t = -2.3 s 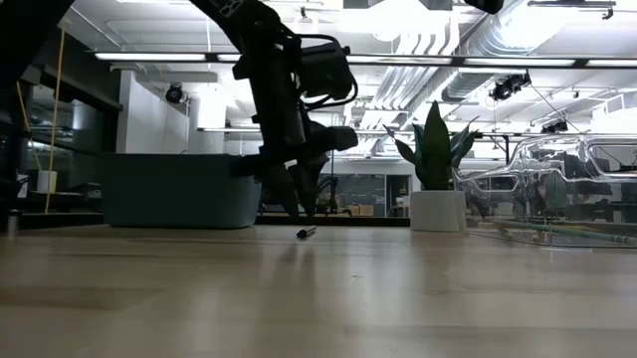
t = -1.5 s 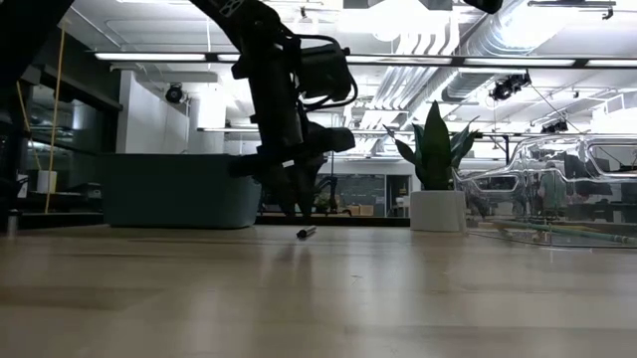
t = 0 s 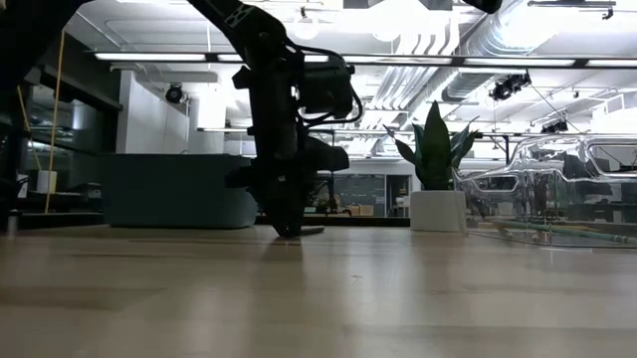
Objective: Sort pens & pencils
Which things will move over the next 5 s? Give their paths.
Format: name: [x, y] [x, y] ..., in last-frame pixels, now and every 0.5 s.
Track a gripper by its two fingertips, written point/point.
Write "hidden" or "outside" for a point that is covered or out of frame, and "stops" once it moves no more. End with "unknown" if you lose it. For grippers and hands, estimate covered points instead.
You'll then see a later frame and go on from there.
black pen: [302, 232] [310, 232] [321, 209] [325, 166] [297, 142] [270, 118] [242, 108] [209, 121] [200, 144] [204, 148] hidden
robot's left gripper: [282, 234]/[292, 234] [285, 235]/[288, 235] [304, 213]/[306, 213] [292, 164]/[293, 164] [279, 149]/[279, 149] [241, 115]/[241, 115] [213, 101]/[213, 101] [178, 118]/[178, 119] [173, 142]/[173, 142] [180, 143]/[179, 144] [194, 128]/[189, 126]

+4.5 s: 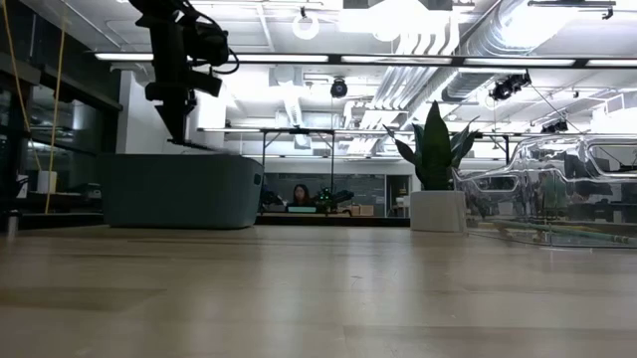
robot's left gripper: [180, 143]/[179, 144] [194, 128]/[189, 126] [216, 40]/[211, 35] outside outside outside [177, 23]/[167, 9] [170, 52]/[158, 42] [159, 86]/[143, 76] [154, 97]/[137, 86] [150, 97]/[133, 84]

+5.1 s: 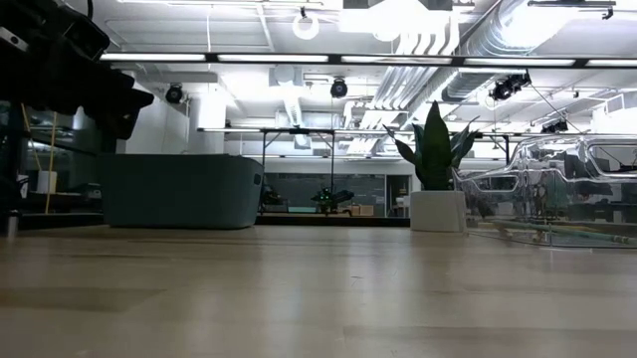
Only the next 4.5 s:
robot's right gripper: outside outside outside outside [530, 7]/[527, 10] [512, 67]/[509, 69] [489, 103]/[488, 105] stops

